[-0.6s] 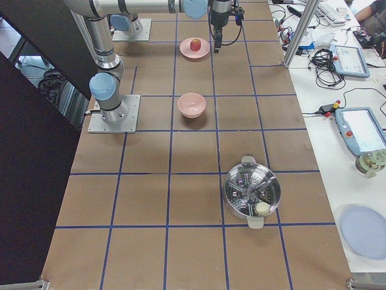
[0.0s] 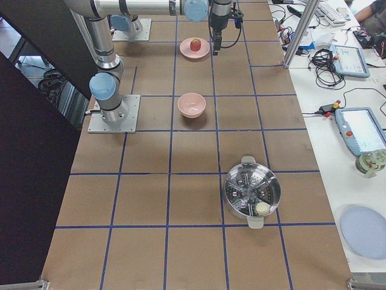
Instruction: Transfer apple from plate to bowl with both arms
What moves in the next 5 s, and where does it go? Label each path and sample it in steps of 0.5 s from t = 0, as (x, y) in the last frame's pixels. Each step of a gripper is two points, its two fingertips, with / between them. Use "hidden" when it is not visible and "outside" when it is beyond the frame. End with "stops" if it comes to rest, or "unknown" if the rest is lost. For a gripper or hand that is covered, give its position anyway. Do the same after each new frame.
red-yellow apple: (195, 45) (195, 45) (195, 45) (195, 45) (195, 45) (197, 41) (199, 35) (201, 29) (200, 40) (199, 52) (199, 63)
pink bowl: (192, 105) (192, 105) (192, 105) (192, 105) (192, 105) (194, 95) (197, 81) (199, 68) (198, 69) stops
left gripper: outside outside outside (200, 36)/(200, 33) (198, 46)/(198, 42) (199, 44)/(200, 39) (201, 38)/(202, 34) (204, 33)/(204, 28) (203, 44)/(204, 39) (203, 56)/(204, 51) (203, 67)/(203, 62)
right gripper: (215, 56)/(216, 52) (211, 79)/(212, 75) (206, 102)/(208, 98) (202, 121)/(204, 117) (198, 119)/(199, 116) (197, 107)/(199, 105) (198, 93)/(200, 91) (199, 79)/(201, 77) (207, 76)/(208, 73) (214, 73)/(216, 70) (222, 70)/(223, 67)

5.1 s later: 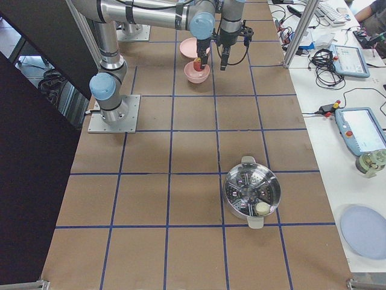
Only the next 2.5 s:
right gripper: (223, 70)/(224, 66) (222, 69)/(223, 66) (221, 68)/(222, 65) (220, 64)/(221, 61) (219, 58)/(220, 54) (219, 58)/(220, 55)

